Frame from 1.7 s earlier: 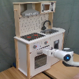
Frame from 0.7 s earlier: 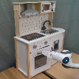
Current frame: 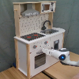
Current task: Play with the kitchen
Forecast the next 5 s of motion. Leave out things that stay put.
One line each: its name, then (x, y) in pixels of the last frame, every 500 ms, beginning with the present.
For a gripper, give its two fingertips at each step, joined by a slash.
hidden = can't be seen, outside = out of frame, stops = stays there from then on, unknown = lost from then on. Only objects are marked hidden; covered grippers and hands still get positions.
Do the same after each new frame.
gripper: (44, 50)/(49, 51) (42, 47)/(47, 48) (43, 46)/(48, 47) (42, 46)/(46, 47) (39, 47)/(43, 47) (39, 46)/(42, 48) (37, 46)/(41, 49) (35, 46)/(39, 49) (34, 45)/(37, 48) (35, 47)/(35, 47) (35, 46)/(35, 46)

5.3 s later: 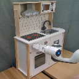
gripper: (35, 46)/(35, 46) (35, 46)/(35, 46) (35, 46)/(35, 46) (35, 46)/(35, 46) (35, 46)/(35, 46) (33, 47)/(38, 45) (34, 50)/(39, 48) (37, 47)/(42, 46) (39, 41)/(44, 40) (41, 33)/(46, 33) (43, 25)/(49, 25)

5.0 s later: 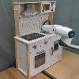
gripper: (43, 25)/(49, 25) (44, 20)/(50, 20) (44, 16)/(49, 17) (44, 14)/(49, 15) (45, 12)/(49, 13) (45, 11)/(50, 11) (46, 10)/(50, 10) (45, 11)/(50, 10) (43, 11)/(48, 11) (42, 10)/(46, 9) (40, 9)/(45, 9)

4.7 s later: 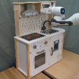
white microwave door: (48, 7) (48, 7) (48, 7) (49, 7) (49, 8) (50, 8) (51, 8) (51, 8) (50, 8) stops
gripper: (41, 9)/(46, 9) (41, 9)/(44, 9) (44, 9)/(44, 9) (46, 9)/(46, 9) (47, 9)/(47, 9) (48, 9)/(48, 9) (49, 9)/(49, 9) (49, 9)/(50, 9) (48, 7)/(52, 6) (49, 4)/(52, 4) (47, 3)/(50, 4)

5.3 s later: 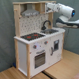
gripper: (46, 3)/(50, 3) (45, 2)/(49, 3) (44, 1)/(48, 3) (44, 2)/(48, 4) (44, 2)/(47, 5) (44, 3)/(47, 7) (43, 4)/(46, 8) (43, 4)/(46, 9) (42, 3)/(45, 9) (42, 4)/(44, 10) (41, 4)/(44, 11)

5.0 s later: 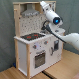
gripper: (41, 4)/(44, 11) (41, 5)/(43, 11) (41, 5)/(43, 12) (41, 6)/(43, 13) (42, 6)/(43, 13) (42, 6)/(43, 13) (42, 6)/(43, 13) (44, 6)/(45, 13) (45, 10)/(45, 10) (44, 10)/(44, 10) (47, 9)/(47, 9)

